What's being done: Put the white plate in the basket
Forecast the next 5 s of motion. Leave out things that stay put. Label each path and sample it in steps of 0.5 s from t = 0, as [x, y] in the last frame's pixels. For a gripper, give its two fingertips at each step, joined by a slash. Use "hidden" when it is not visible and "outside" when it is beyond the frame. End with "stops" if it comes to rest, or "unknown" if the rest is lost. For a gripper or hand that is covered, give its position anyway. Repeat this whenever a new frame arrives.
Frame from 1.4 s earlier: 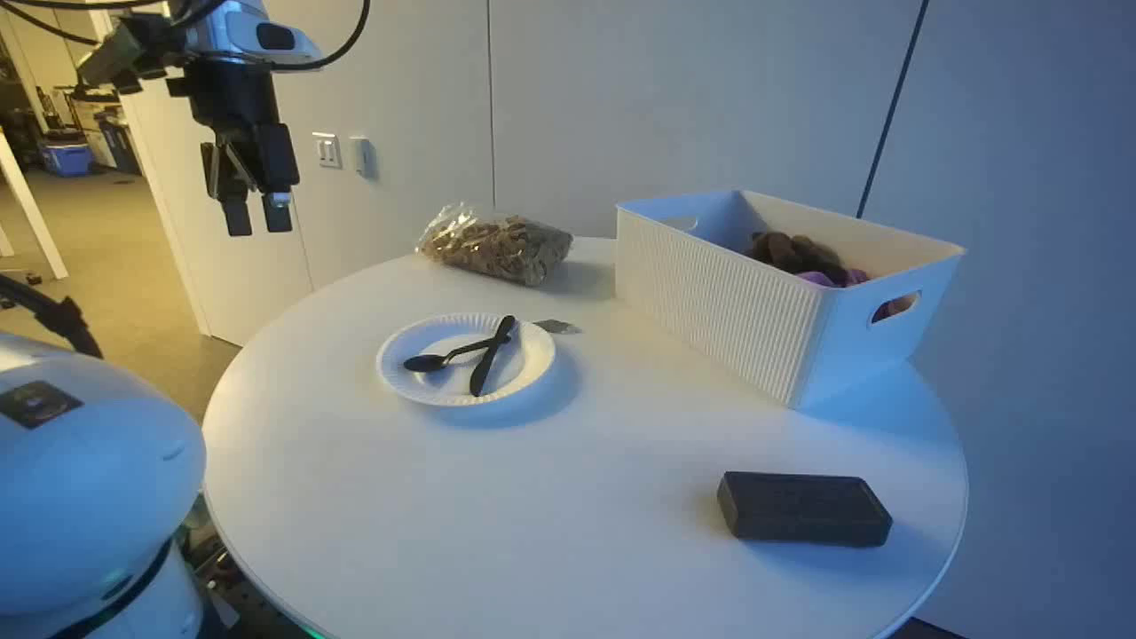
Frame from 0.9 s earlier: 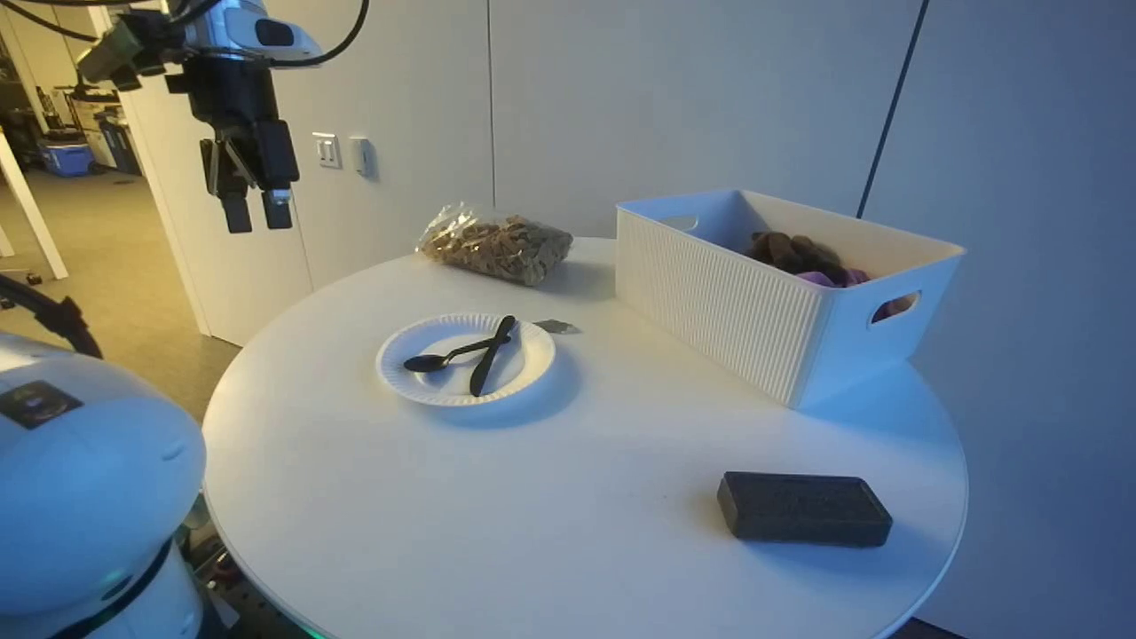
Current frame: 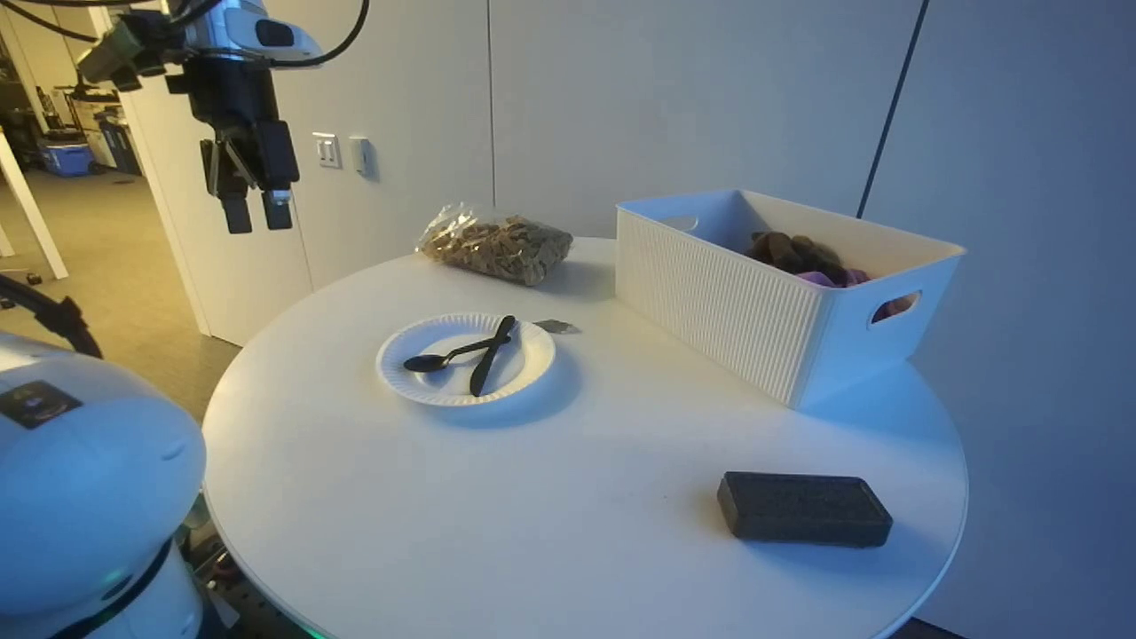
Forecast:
black plastic spoon: [453, 353] [453, 353] [453, 353] [453, 353] [453, 353] [453, 353] [453, 353] [453, 354] [452, 354] [451, 352] [469, 331]
gripper: [284, 229]/[246, 234] [289, 234]/[258, 225] [337, 314]/[321, 281] [396, 301]/[395, 261] [434, 303]/[450, 255] [453, 300]/[466, 245] [465, 324]/[472, 265] [508, 389]/[498, 324] [518, 410]/[513, 345] [530, 389]/[526, 345] [533, 378]/[532, 371]

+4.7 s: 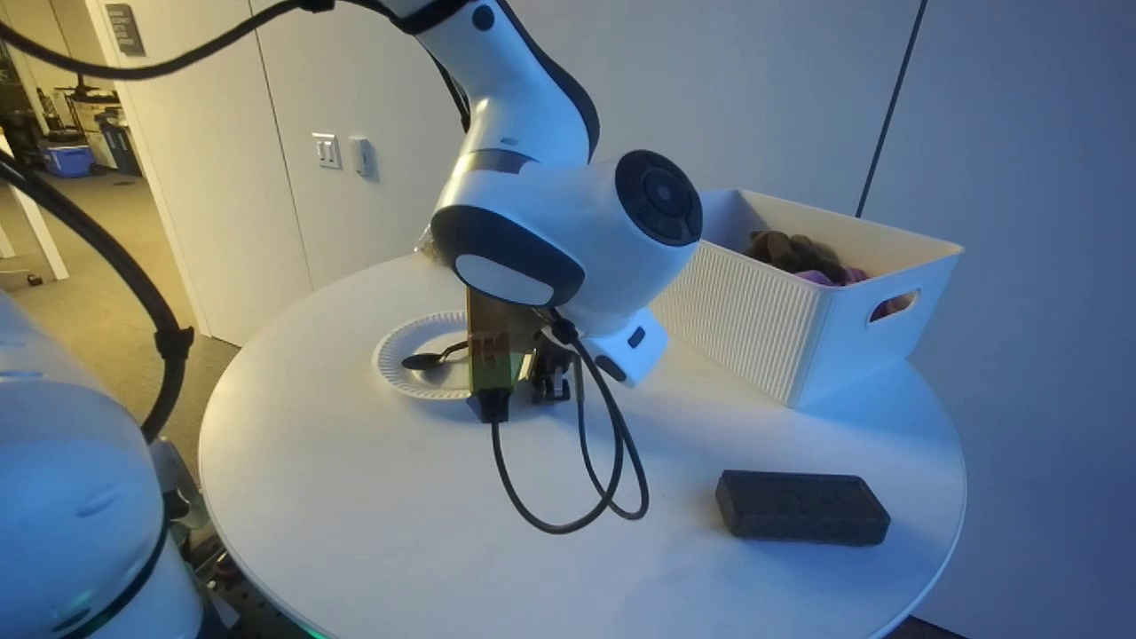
white paper plate: [461, 355] [471, 328] [497, 319] [563, 315] [621, 300] [648, 244] [642, 196] [677, 185] [747, 188] [782, 173] [777, 201]
black plastic spoon: [451, 351] [484, 313] hidden hidden hidden [699, 217] [682, 194] [712, 182] [781, 185] hidden hidden
black plastic knife: hidden hidden hidden [628, 325] [648, 309] [684, 250] [681, 197] [713, 182] [781, 185] hidden hidden
gripper: [532, 383]/[530, 356] [528, 374]/[527, 369] [539, 364]/[539, 359] [605, 359]/[605, 353] [646, 321]/[647, 316] [648, 260]/[649, 253] [630, 195]/[631, 188] [645, 234]/[646, 227] [740, 199]/[740, 192] [799, 169]/[799, 162] [815, 174]/[815, 152]

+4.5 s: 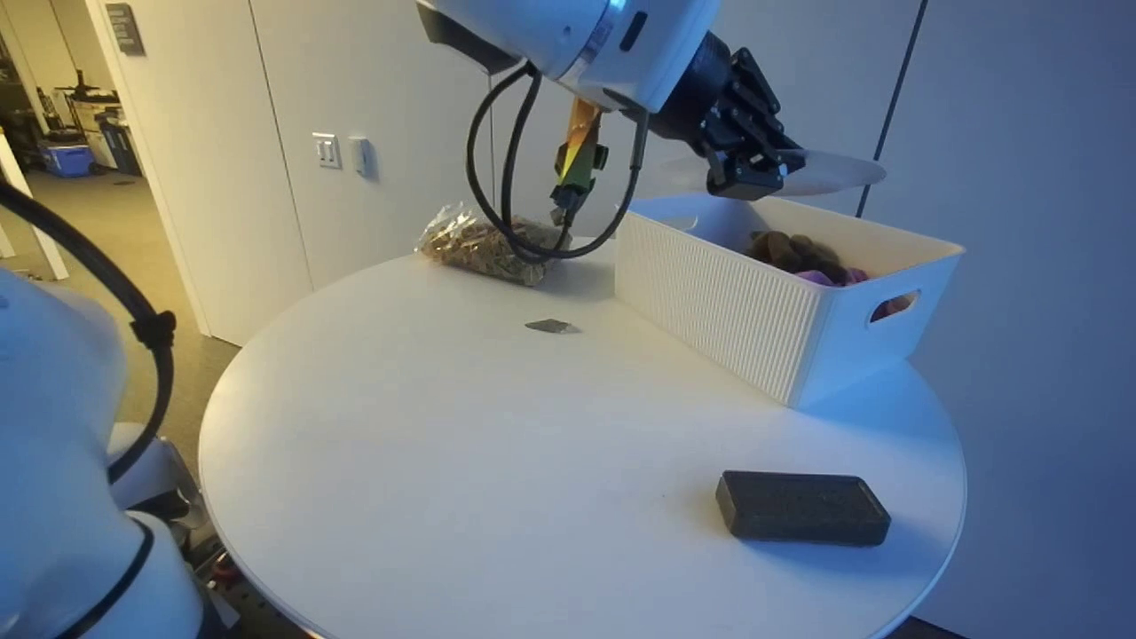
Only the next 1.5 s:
white paper plate: [785, 172] [777, 203] [769, 233] [763, 254]
gripper: [799, 171]/[799, 164] [816, 173]/[816, 147] [730, 229]/[737, 165] [665, 265]/[676, 195]

